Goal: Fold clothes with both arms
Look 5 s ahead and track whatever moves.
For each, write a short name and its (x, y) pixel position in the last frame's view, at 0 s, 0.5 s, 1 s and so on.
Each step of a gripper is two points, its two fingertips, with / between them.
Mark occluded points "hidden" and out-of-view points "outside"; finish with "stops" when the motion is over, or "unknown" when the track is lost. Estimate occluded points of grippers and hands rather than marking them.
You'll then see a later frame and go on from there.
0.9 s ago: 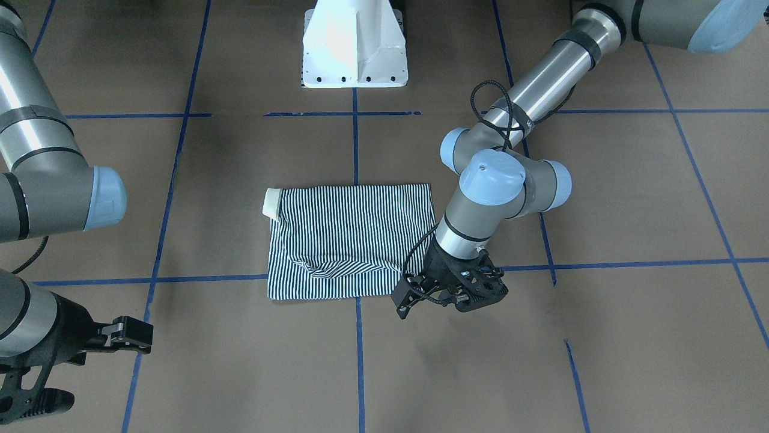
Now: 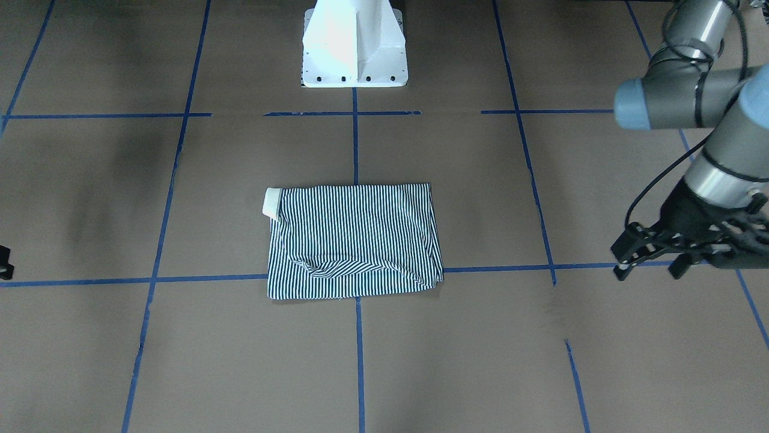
robot's left gripper: (669, 278)/(617, 279) outside outside outside outside outside outside outside outside outside outside
robot's right gripper: (10, 276)/outside outside outside outside outside outside outside outside stops

